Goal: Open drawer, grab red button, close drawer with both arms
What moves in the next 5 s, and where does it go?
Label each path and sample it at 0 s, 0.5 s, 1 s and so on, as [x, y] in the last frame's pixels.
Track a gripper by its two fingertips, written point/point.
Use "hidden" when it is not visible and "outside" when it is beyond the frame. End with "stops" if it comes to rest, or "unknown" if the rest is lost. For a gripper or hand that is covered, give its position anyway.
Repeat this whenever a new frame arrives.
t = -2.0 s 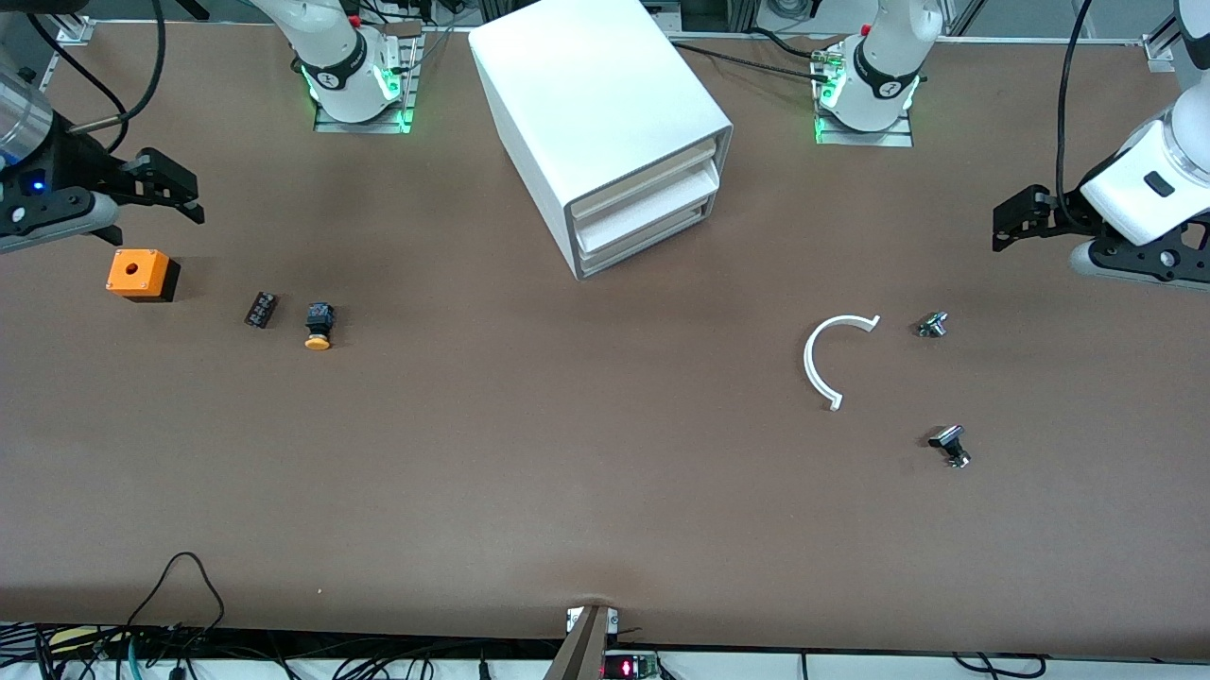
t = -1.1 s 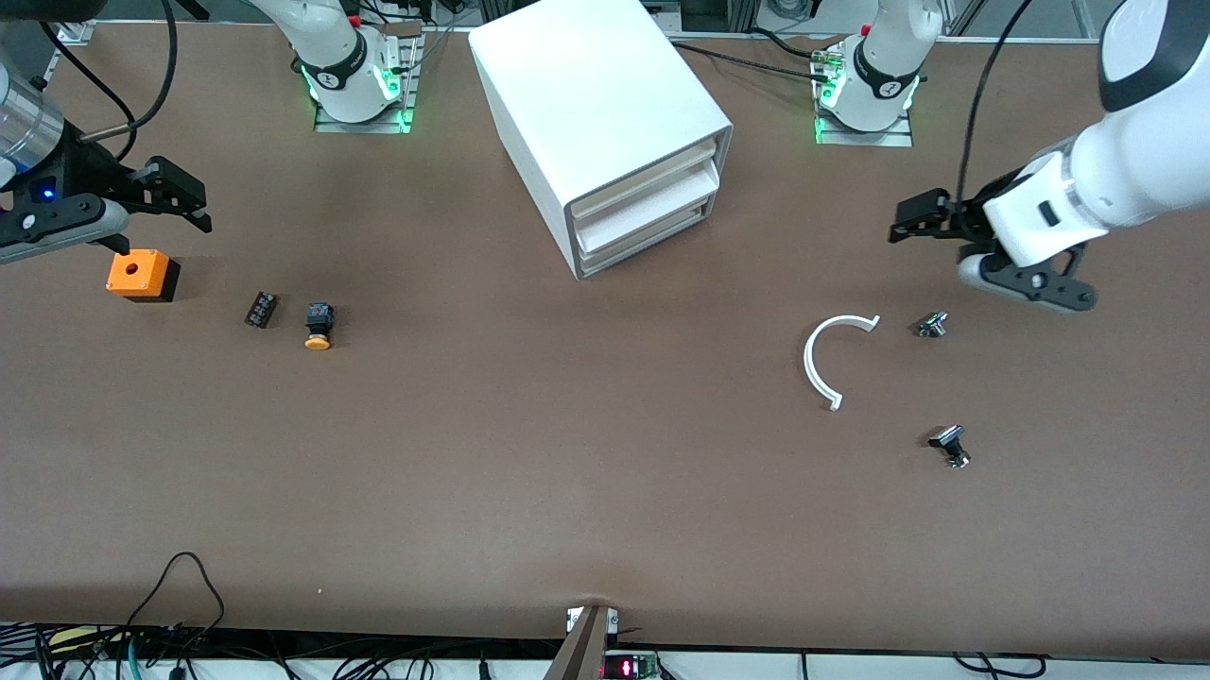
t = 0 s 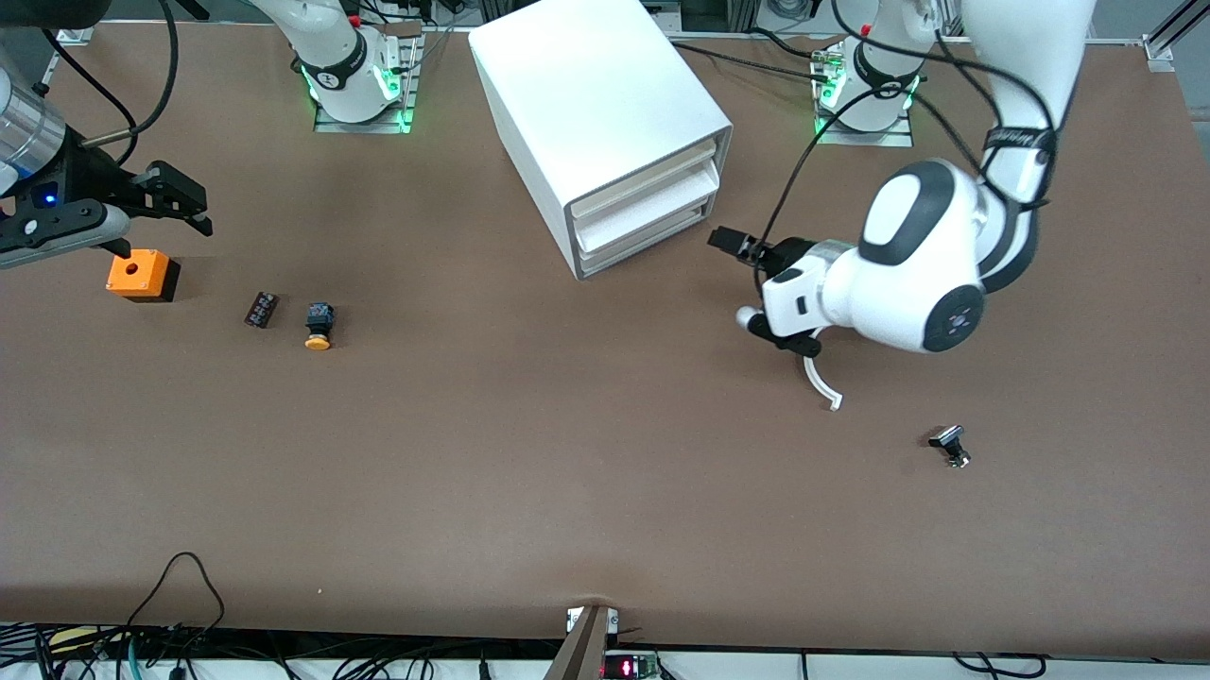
white drawer: [645, 204] [645, 204] [645, 204] [645, 204] [645, 204] [645, 204] [645, 204] [647, 206] [653, 214] [659, 221] [664, 228]
red push button: hidden hidden hidden hidden hidden hidden hidden hidden [624, 201] [633, 214] [642, 227]
robot's left gripper: [713, 238]/[757, 261] [666, 245]/[708, 264] [649, 236]/[691, 255] [637, 224]/[679, 243] [627, 219]/[667, 236] [625, 216]/[654, 228] [627, 216]/[645, 223] [629, 218]/[647, 225] [643, 233]/[661, 240] [653, 250]/[671, 255] [661, 269]/[678, 274]
robot's right gripper: [130, 251]/[205, 231] [128, 251]/[203, 231] [120, 252]/[195, 233] [114, 252]/[190, 234] [113, 253]/[188, 236] [113, 254]/[188, 236] [110, 256]/[185, 239] [130, 276]/[201, 260] [149, 282]/[218, 263] [186, 284]/[254, 262] [232, 301]/[297, 279]

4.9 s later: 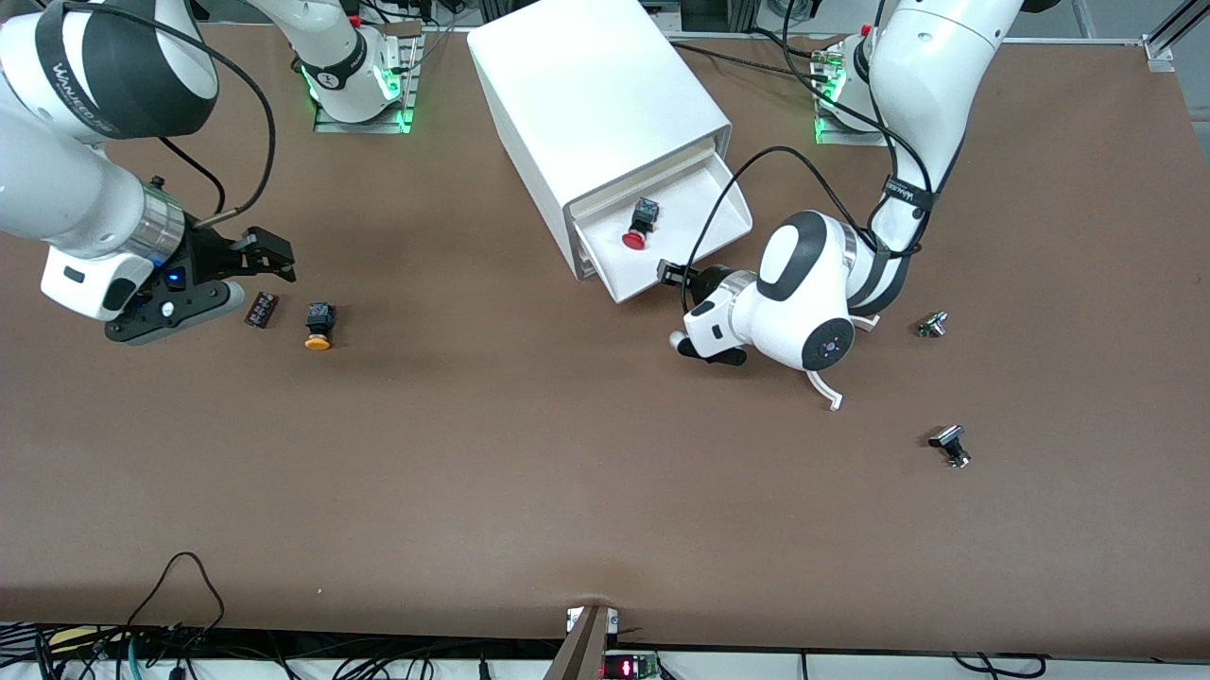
red push button: [641, 225] [646, 236] [650, 241] [652, 242] [654, 243] [654, 244] [654, 244] [654, 244] [654, 244] [654, 251] [596, 262]
robot's left gripper: [659, 266]/[677, 271] [666, 279]/[683, 283] [670, 286]/[687, 289] [666, 295]/[709, 301] [710, 339]/[758, 336] [807, 354]/[863, 341] [922, 352]/[982, 331] [976, 315]/[1046, 305] [996, 270]/[1072, 270] stops
robot's right gripper: [223, 300]/[288, 277] [275, 299]/[340, 282] [339, 278]/[405, 267] [412, 253]/[480, 249] [481, 227]/[547, 231] [541, 219]/[604, 228] [614, 221]/[670, 237] [634, 239]/[685, 259] [634, 248]/[678, 265] [643, 260]/[665, 268] [572, 277]/[599, 283]

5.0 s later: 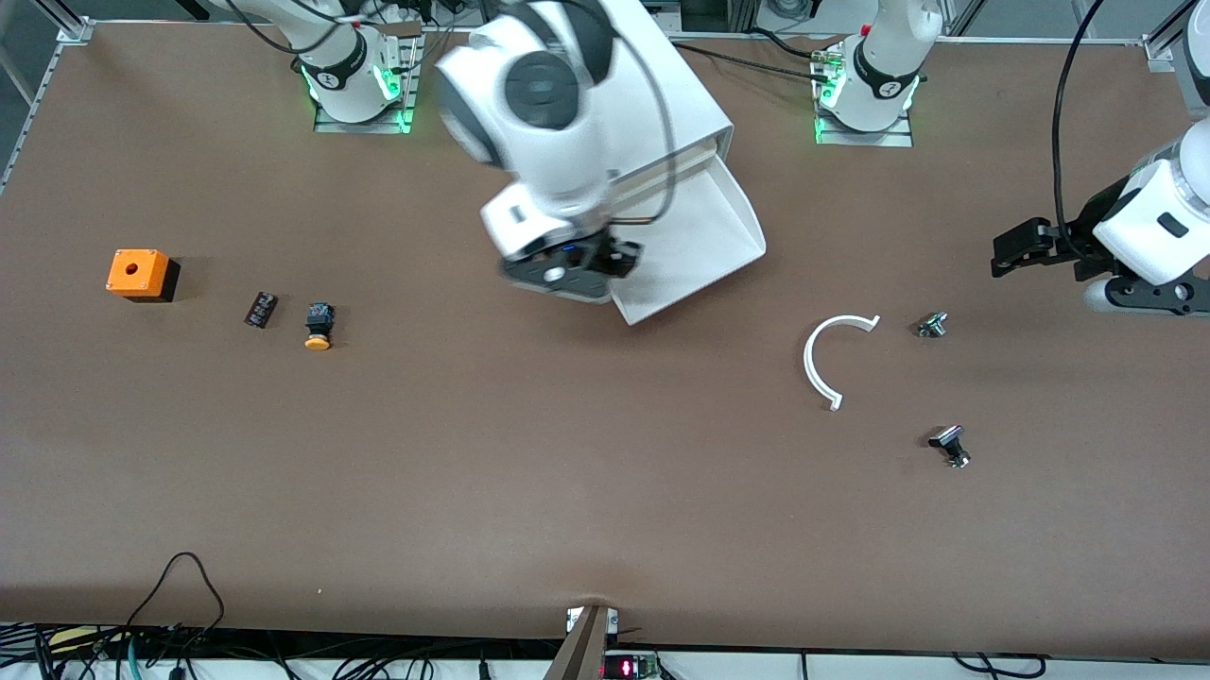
white drawer: [671, 238] [671, 238] [671, 238] [671, 238] [671, 238] [671, 238] [664, 229] [652, 214] [644, 203] stops
red push button: [601, 261] [415, 306] [343, 335] [308, 358] [299, 365] stops
robot's left gripper: [995, 270]/[1072, 274] [907, 287]/[977, 277] [781, 319]/[840, 296] [713, 338]/[764, 313] [680, 334]/[727, 310] [667, 320]/[713, 297] [650, 303]/[696, 280] [635, 284]/[680, 262] [618, 252]/[663, 231] [614, 245]/[659, 224] [626, 270]/[671, 246]
robot's right gripper: [576, 276]/[602, 283] [403, 309]/[431, 306] [275, 354]/[300, 346] [287, 370]/[308, 362] [289, 375]/[310, 368] [272, 375]/[313, 361] [202, 336]/[259, 315] [125, 254]/[193, 227] [112, 226]/[183, 198] stops

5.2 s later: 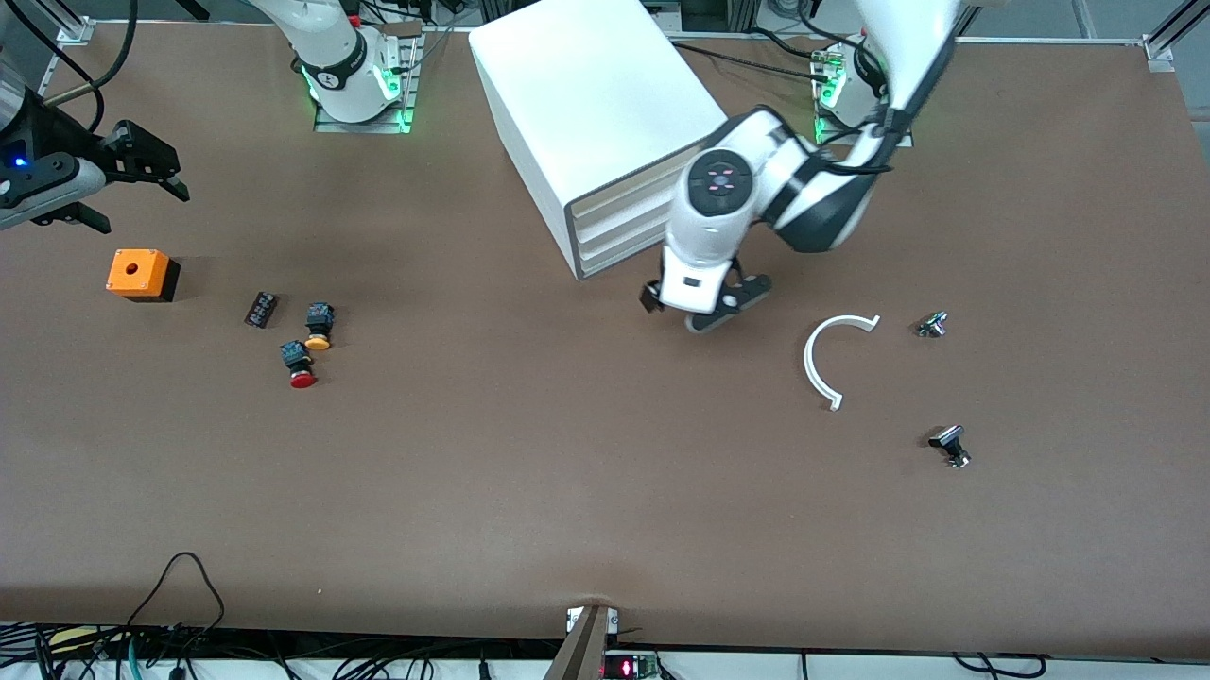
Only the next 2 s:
robot's left gripper: [658, 303]/[703, 276] [741, 333]/[786, 296] [807, 340]/[857, 304] [915, 321]/[980, 294] [983, 288]/[1059, 282]

